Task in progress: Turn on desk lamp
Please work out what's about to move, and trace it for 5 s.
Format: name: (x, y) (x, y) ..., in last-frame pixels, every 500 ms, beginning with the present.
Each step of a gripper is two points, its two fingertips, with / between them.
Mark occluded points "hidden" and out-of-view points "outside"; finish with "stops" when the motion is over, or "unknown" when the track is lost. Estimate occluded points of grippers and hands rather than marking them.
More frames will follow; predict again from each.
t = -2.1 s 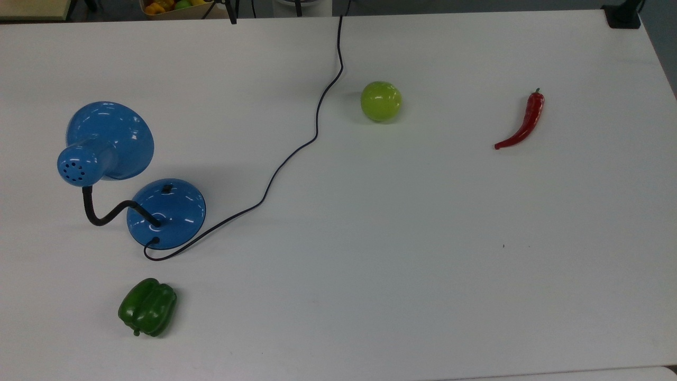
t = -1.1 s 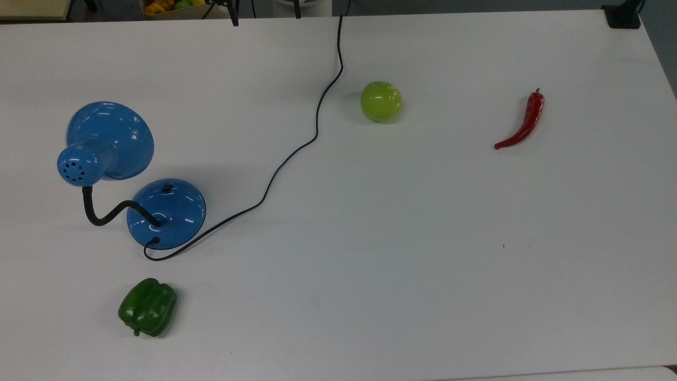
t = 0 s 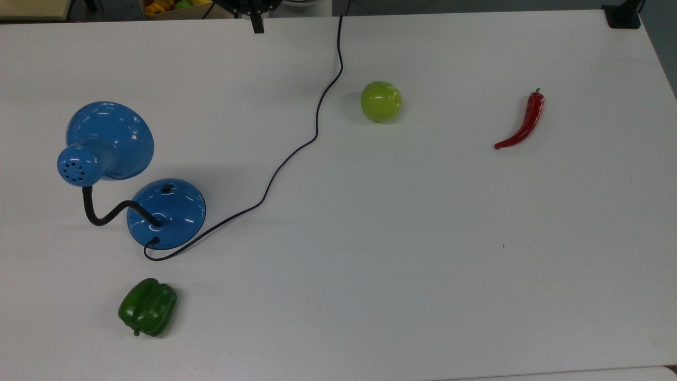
gripper: (257, 30)/(257, 30) (221, 44)/(221, 44) (183, 79)/(184, 79) (166, 122)/(167, 122) (156, 158)/(156, 158) (156, 170)/(157, 170) (168, 177)/(168, 177) (166, 184)/(166, 184) stops

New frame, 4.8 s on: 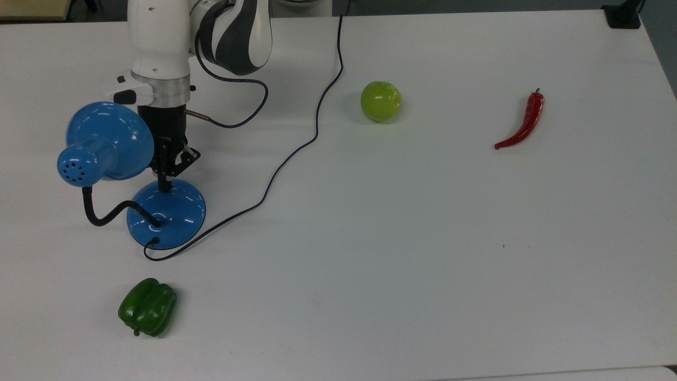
gripper: (166, 189)/(167, 189) (166, 190)/(166, 190) (165, 198)/(166, 198) (172, 199)/(172, 199) (172, 204)/(173, 204) (173, 198)/(174, 198) (170, 196)/(171, 197) (166, 195)/(166, 195) stops

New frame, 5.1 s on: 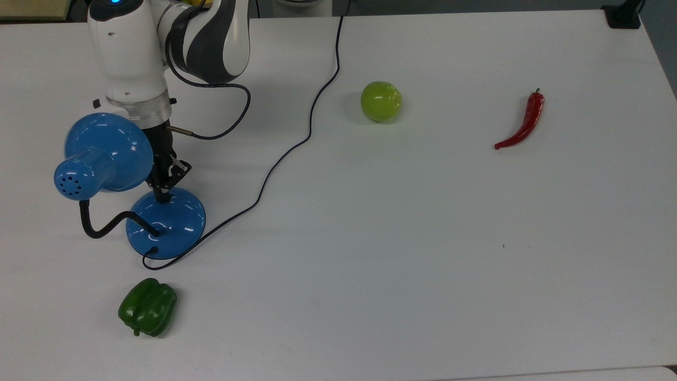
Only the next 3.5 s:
gripper: (163, 199)/(164, 200) (163, 200)/(164, 201) (163, 201)/(163, 201) (166, 183)/(166, 183) (180, 131)/(191, 132) (168, 52)/(214, 53) outside outside

